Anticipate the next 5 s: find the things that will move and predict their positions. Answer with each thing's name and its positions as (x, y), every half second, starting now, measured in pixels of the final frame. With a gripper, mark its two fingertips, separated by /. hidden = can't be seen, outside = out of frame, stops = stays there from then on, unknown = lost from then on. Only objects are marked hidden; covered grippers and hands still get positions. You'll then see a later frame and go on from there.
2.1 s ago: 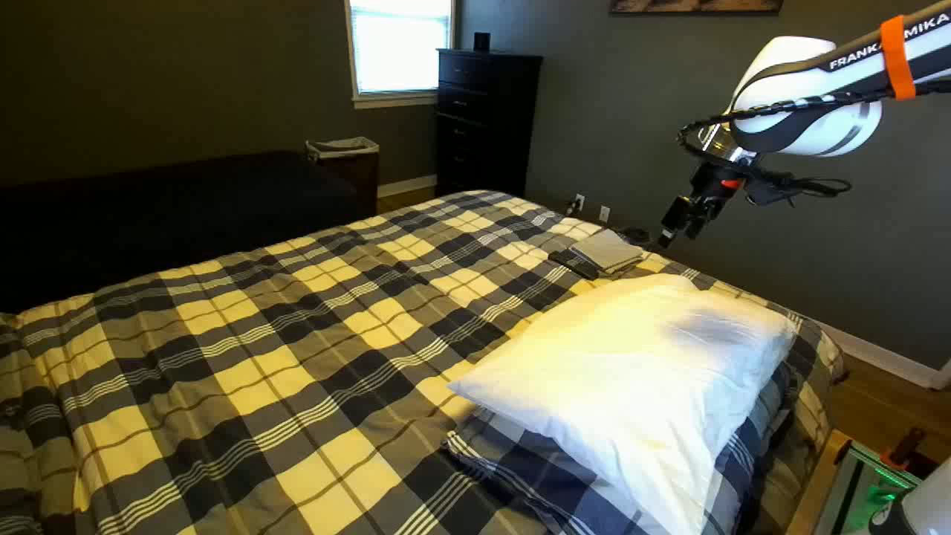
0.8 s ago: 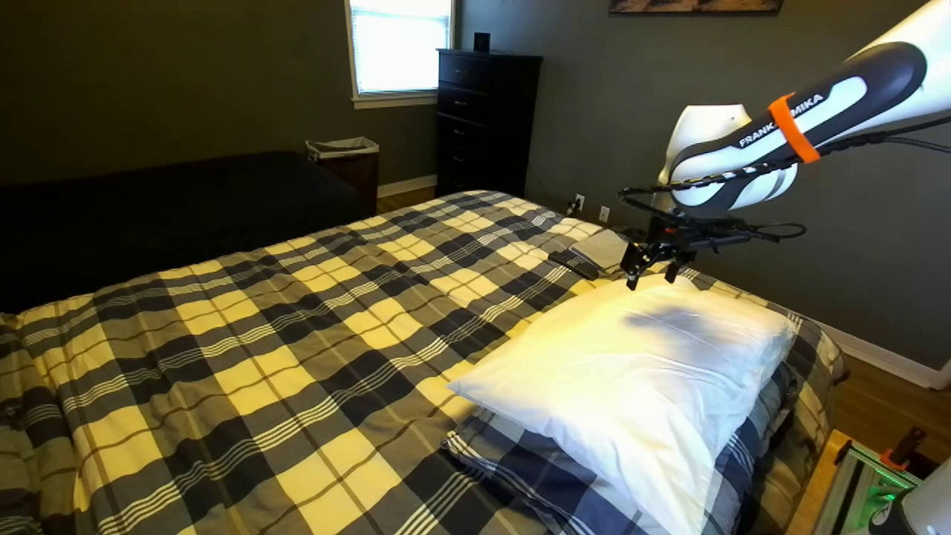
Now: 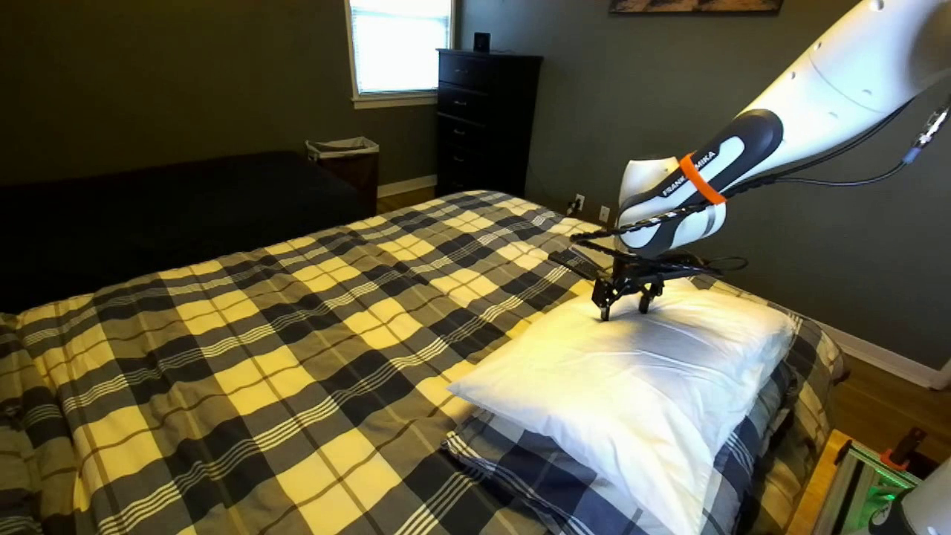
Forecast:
white pillow: (636, 380) (636, 377) (636, 374) (637, 376) (641, 368) (651, 337) (657, 308) (656, 307) (658, 302) (661, 296) (652, 276)
gripper: (641, 312)/(606, 319) (635, 321)/(612, 325) (627, 322)/(624, 323) (633, 307)/(630, 307) (648, 280)/(644, 280) (659, 248)/(655, 248) (661, 226)/(657, 225) (660, 226)/(657, 226) (664, 232)/(661, 231) (667, 215)/(664, 214) (658, 195)/(655, 194)

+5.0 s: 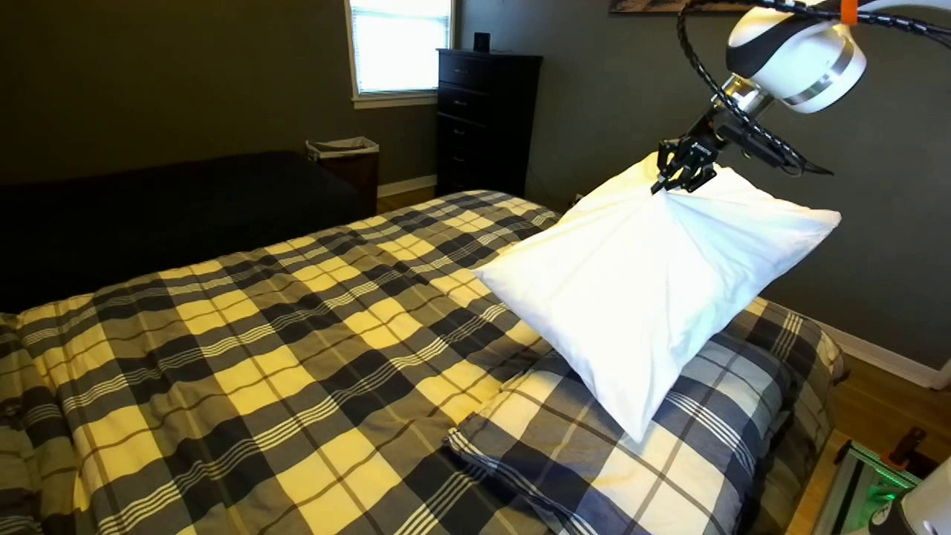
white pillow: (652, 276) (634, 258) (605, 250) (576, 258) (547, 267) (520, 276) (520, 285) (514, 305) (510, 314) stops
gripper: (658, 195)/(655, 194) (644, 169)/(641, 167) (616, 167)/(614, 165) (582, 171)/(579, 169) (545, 183)/(542, 182) (528, 202)/(525, 200) (526, 216)/(523, 215) (529, 220)/(521, 217) (568, 210)/(541, 204) (634, 217)/(598, 222) (663, 247)/(624, 257)

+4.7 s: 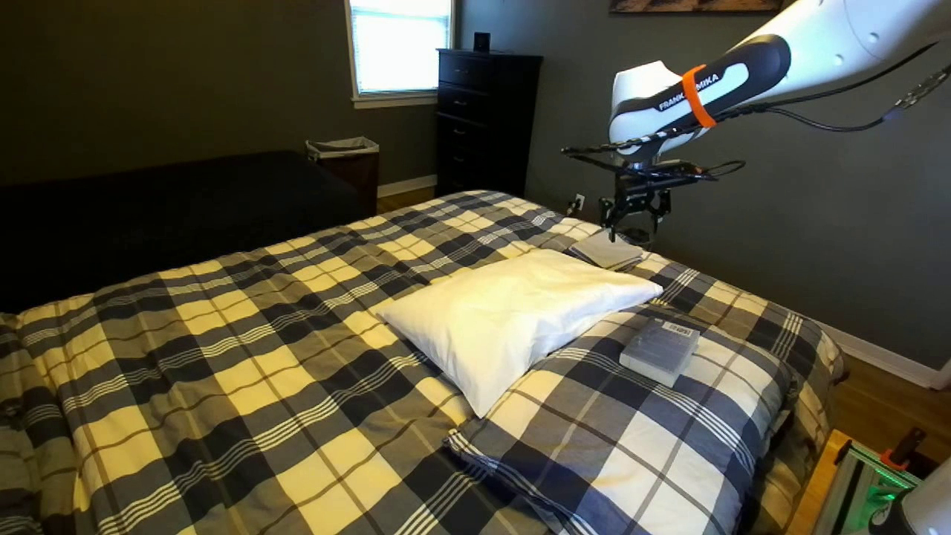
clear plastic case: (660, 352) (660, 352) (660, 352) (660, 352) (660, 352) (660, 352) (660, 353) (667, 357) (682, 350) (693, 325) (703, 305)
gripper: (653, 232)/(615, 241) (662, 245)/(623, 254) (670, 256)/(630, 265) (680, 286)/(639, 296) (671, 306)/(631, 316) (664, 328)/(625, 341) (663, 339)/(626, 353) (662, 344)/(638, 356) (670, 341)/(657, 348) (678, 319)/(666, 325) (693, 280)/(680, 286)

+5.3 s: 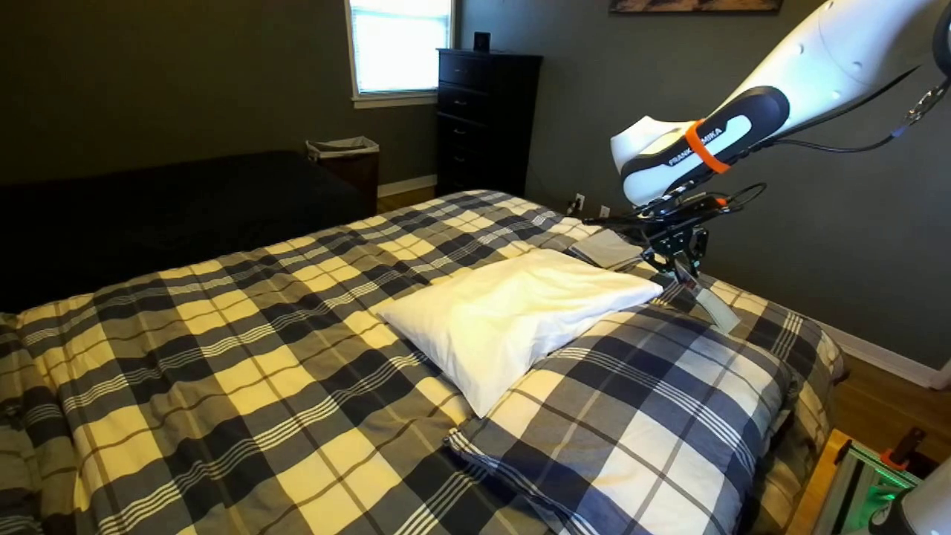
clear plastic case: (707, 297) (682, 326) (662, 326) (657, 325) (657, 325) (657, 325) (657, 325) (657, 326) (662, 326) (675, 321) (698, 305)
gripper: (695, 275)/(682, 281) (695, 276)/(682, 281) (709, 260)/(699, 263) (699, 264)/(667, 274) (685, 280)/(647, 296) (682, 280)/(645, 295) (666, 296)/(629, 312) (659, 315)/(626, 335) (664, 319)/(635, 343) (672, 316)/(659, 327) (697, 295)/(686, 302)

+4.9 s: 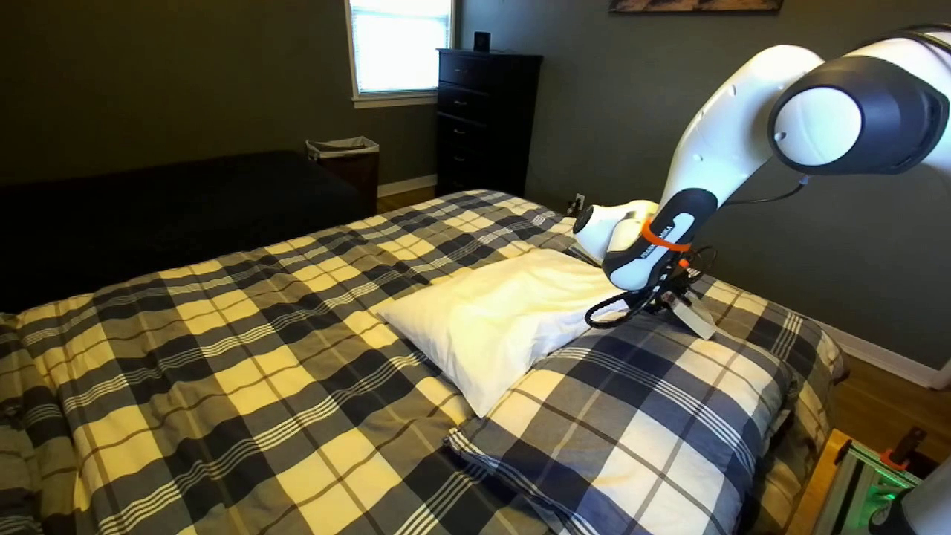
clear plastic case: (689, 311) (720, 290) (734, 288) (731, 288) (730, 285) (728, 289) (731, 295) (723, 304) (709, 311) stops
gripper: (688, 302)/(677, 309) (724, 278)/(712, 284) (739, 278)/(726, 284) (737, 278)/(725, 284) (734, 276)/(722, 281) (731, 280)/(720, 284) (736, 287)/(725, 291) (728, 296)/(717, 299) (730, 290)/(704, 296) (725, 268)/(691, 272) (683, 265)/(649, 266)

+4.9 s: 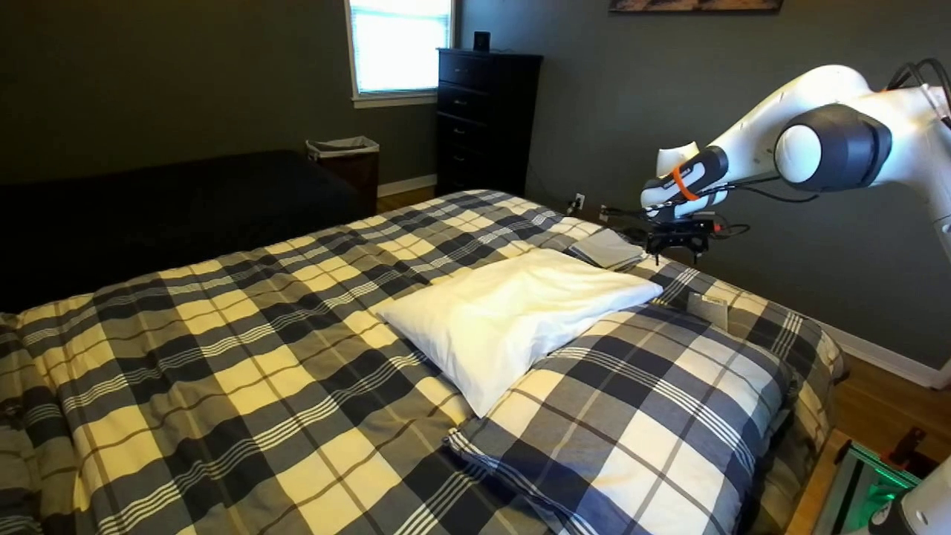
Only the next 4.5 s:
gripper: (695, 263)/(661, 264) (649, 273)/(617, 273) (613, 278)/(581, 278) (613, 276)/(581, 275) (585, 267)/(553, 259) (559, 273)/(528, 268) (547, 276)/(516, 274) (536, 279)/(506, 277) (526, 284)/(511, 283) (522, 282)/(521, 282)

